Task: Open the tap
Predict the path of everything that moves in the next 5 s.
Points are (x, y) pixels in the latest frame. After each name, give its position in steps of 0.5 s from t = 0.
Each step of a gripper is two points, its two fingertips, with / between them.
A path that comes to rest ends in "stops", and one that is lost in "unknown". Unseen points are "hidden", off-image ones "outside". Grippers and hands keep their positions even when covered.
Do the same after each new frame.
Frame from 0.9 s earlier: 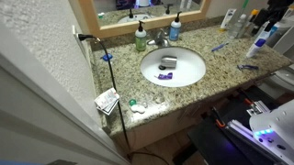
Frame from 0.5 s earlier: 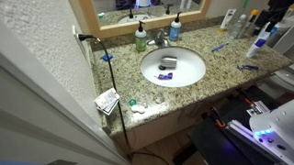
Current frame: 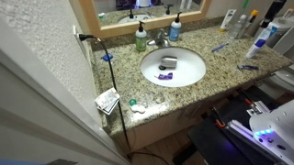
gripper: (269, 20)/(264, 26) (265, 23)/(261, 30) (231, 37)/(224, 41) (216, 36)/(206, 38) (199, 26)/(187, 25) (187, 29)/(174, 28) (180, 25)/(167, 25) (174, 32)/(161, 31) (173, 35)/(161, 34) (169, 36)/(164, 35) (167, 35)/(163, 35)

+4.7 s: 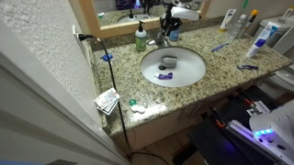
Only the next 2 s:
gripper: (168, 35)/(164, 35) (167, 35)/(163, 34) (167, 26)/(163, 25) outside outside

